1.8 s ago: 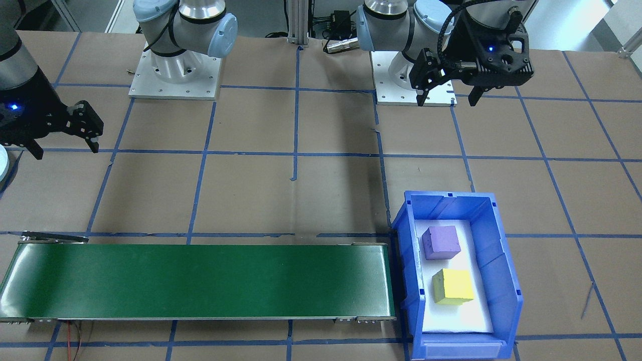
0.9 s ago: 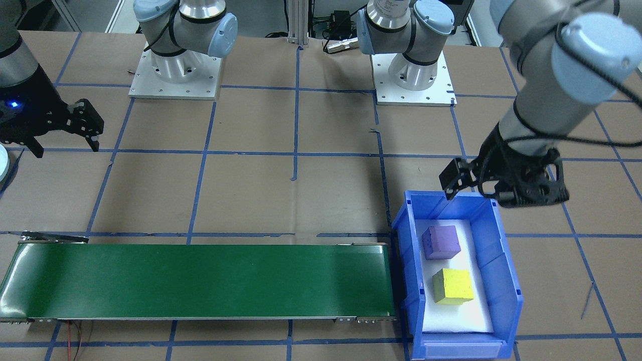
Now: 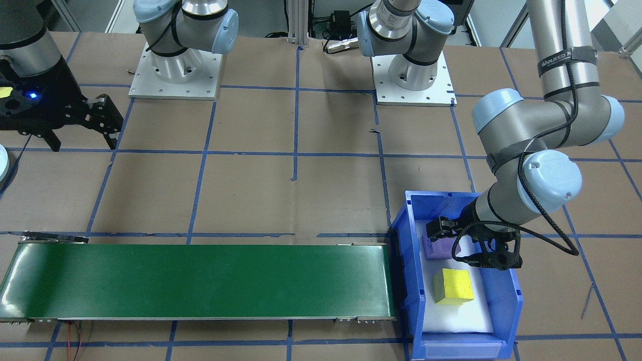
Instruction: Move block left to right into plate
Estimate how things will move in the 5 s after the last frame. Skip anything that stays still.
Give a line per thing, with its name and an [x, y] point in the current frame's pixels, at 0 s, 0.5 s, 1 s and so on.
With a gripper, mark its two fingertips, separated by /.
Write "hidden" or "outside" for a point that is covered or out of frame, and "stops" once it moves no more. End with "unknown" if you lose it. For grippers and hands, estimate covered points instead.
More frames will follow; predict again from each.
purple block: [441, 242] [444, 242] [447, 242] [417, 253] [387, 264] [360, 274] [347, 276] [332, 275] [316, 275] [300, 275] [284, 275]
left gripper: [56, 150]/[113, 148] [86, 147]/[143, 146] [116, 144]/[172, 144] [116, 145]/[172, 145] [115, 146]/[171, 146] [114, 154]/[171, 153] [115, 194]/[171, 192] [134, 232]/[187, 230] [149, 260]/[199, 259] [158, 269]/[205, 271] [167, 278]/[211, 281]
right gripper: [432, 241]/[473, 244] [436, 240]/[470, 244] [440, 239]/[466, 244] [407, 251]/[435, 255] [374, 263]/[404, 266] [345, 271]/[379, 274] [336, 264]/[379, 268] [394, 270]/[441, 274] [432, 277]/[480, 280] [435, 282]/[477, 285] [436, 286]/[472, 288]

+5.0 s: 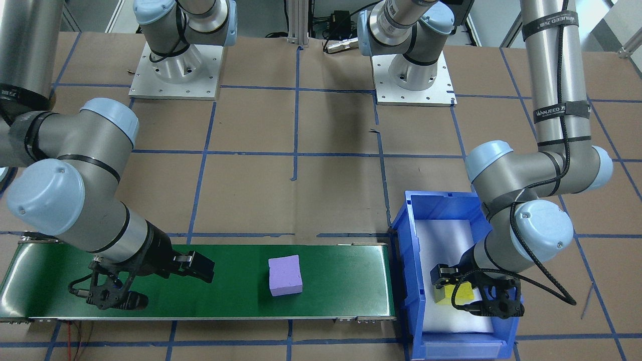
purple block: [285, 275] [268, 275] [251, 275] [235, 276] [218, 276] [192, 280] [163, 285] hidden hidden hidden hidden
yellow block: [452, 286] [437, 274] [422, 261] [407, 249] [384, 269] [370, 278] [360, 282] [344, 282] [327, 282] [312, 282] [296, 282]
left gripper: [167, 278]/[211, 281] [170, 277]/[214, 281] [174, 277]/[217, 281] [178, 277]/[220, 281] [180, 277]/[222, 280] [165, 283]/[205, 280] [144, 291]/[180, 280] outside outside outside outside
right gripper: [437, 287]/[473, 289] [421, 272]/[457, 274] [405, 257]/[441, 260] [389, 242]/[425, 245] [366, 263]/[401, 266] [357, 261]/[396, 265] [354, 250]/[400, 254] [385, 193]/[437, 193] [425, 124]/[483, 120] [431, 117]/[488, 114] [438, 111]/[493, 109]

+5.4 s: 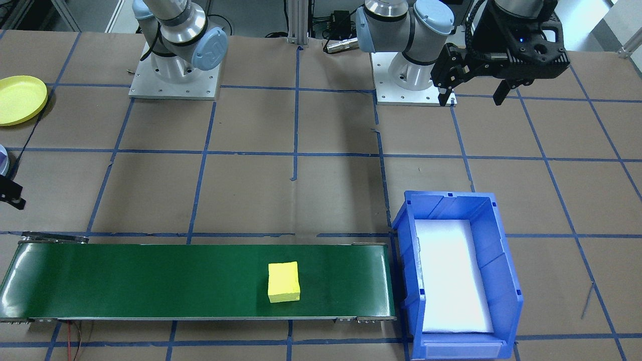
yellow block: [284, 282] [267, 282] [251, 282] [234, 282] [218, 282] [202, 282] [185, 283] [177, 284] hidden hidden hidden
left gripper: [0, 202]/[23, 208] [52, 228]/[81, 233] [103, 255]/[139, 258] [148, 277]/[189, 280] [155, 279]/[196, 281] [163, 281]/[204, 283] [161, 281]/[198, 285] [159, 281]/[194, 287] outside outside outside

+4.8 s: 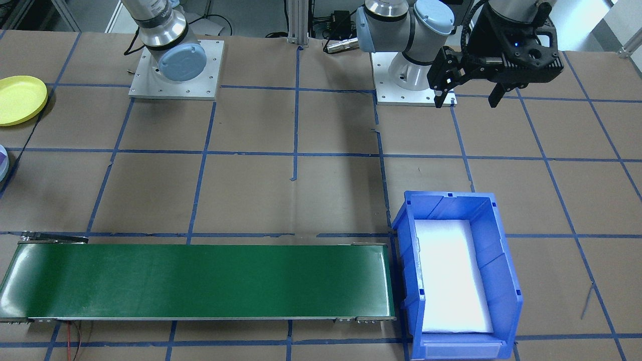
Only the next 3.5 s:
yellow block: hidden hidden [0, 85] [2, 94] [3, 104] stops

